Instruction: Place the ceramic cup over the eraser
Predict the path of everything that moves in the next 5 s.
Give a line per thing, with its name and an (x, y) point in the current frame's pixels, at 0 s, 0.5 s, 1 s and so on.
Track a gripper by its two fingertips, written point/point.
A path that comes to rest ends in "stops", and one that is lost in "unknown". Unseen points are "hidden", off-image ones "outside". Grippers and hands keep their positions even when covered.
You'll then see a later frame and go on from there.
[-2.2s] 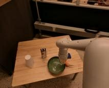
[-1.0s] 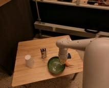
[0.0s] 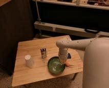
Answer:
robot's right gripper: (62, 63)/(63, 62) (62, 62)/(63, 62) (52, 58)/(53, 58) (51, 58)/(52, 57) (47, 58)/(48, 57) (31, 59)/(34, 55) (16, 64)/(22, 54) (14, 66)/(22, 55) (15, 62)/(22, 52) (22, 62)/(29, 52) (25, 64)/(32, 54)

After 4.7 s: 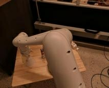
white ceramic cup: (29, 61) (29, 61) (29, 61) (30, 62) (28, 61) (28, 52) (31, 42) (38, 37) (43, 39) (46, 43) (45, 46)
robot's right gripper: (24, 63)/(31, 53) (25, 65)/(32, 55) (24, 66)/(30, 56) (26, 63)/(29, 58) (26, 60)/(27, 59) (24, 53)/(25, 52) (31, 39)/(31, 39) (39, 35)/(39, 34) (43, 36)/(44, 35) (47, 43)/(48, 42) (45, 43)/(45, 43)

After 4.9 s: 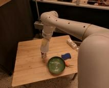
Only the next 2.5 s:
white ceramic cup: (45, 46) (43, 47) (42, 48) (43, 49) (44, 51) (44, 53)
robot's right gripper: (45, 44)/(46, 43) (42, 44)/(42, 44) (42, 45)/(42, 45) (42, 46)/(43, 45) (43, 50)/(46, 47) (41, 53)/(47, 46)

